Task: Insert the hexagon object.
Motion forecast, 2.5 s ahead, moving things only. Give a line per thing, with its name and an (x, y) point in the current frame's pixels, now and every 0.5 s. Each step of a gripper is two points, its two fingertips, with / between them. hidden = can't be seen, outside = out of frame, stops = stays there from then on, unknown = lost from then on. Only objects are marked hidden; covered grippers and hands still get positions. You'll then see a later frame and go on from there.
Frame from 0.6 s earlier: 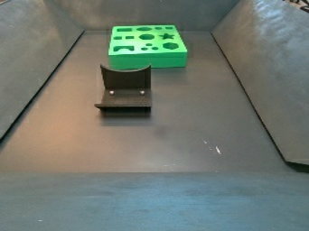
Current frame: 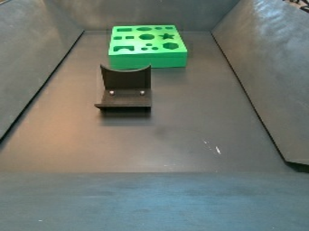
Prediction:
red hexagonal peg: hidden hidden hidden (172, 27) (170, 33) (169, 43)
robot gripper: outside outside outside (164, 19)/(177, 23) (161, 26)/(174, 31) (162, 37)/(173, 41)

